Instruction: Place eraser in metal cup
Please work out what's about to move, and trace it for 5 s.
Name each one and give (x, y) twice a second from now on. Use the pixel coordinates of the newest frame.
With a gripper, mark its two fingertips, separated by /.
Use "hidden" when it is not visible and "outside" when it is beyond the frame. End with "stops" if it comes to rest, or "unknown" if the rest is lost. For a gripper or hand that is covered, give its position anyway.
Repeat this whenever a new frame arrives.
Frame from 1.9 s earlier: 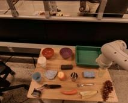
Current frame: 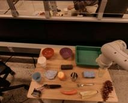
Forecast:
robot's right gripper: (99, 76)/(95, 61) (94, 77)/(91, 62) (90, 77)/(87, 62) (86, 76)/(82, 62) (83, 75)/(79, 61) (79, 74)/(76, 61) (76, 74)/(74, 60) (75, 73)/(72, 60) (73, 73)/(71, 60) (72, 73)/(70, 60) (72, 73)/(69, 60)

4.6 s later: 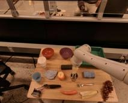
robot's right gripper: (72, 73)/(70, 60) (71, 73)/(68, 60) (69, 71)/(66, 59) (68, 70)/(65, 58) (68, 70)/(65, 58) (68, 70)/(65, 59) (68, 70)/(65, 59) (69, 71)/(65, 59) (69, 71)/(66, 60) (69, 71)/(65, 60) (69, 72)/(65, 61)

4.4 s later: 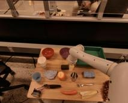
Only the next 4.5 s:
robot's right gripper: (69, 71)/(65, 60) (69, 71)/(65, 61) (69, 72)/(66, 61) (69, 72)/(66, 62) (70, 73)/(66, 62) (70, 73)/(66, 63) (70, 73)/(66, 63) (69, 72)/(66, 62) (68, 69)/(66, 64) (67, 68)/(66, 65)

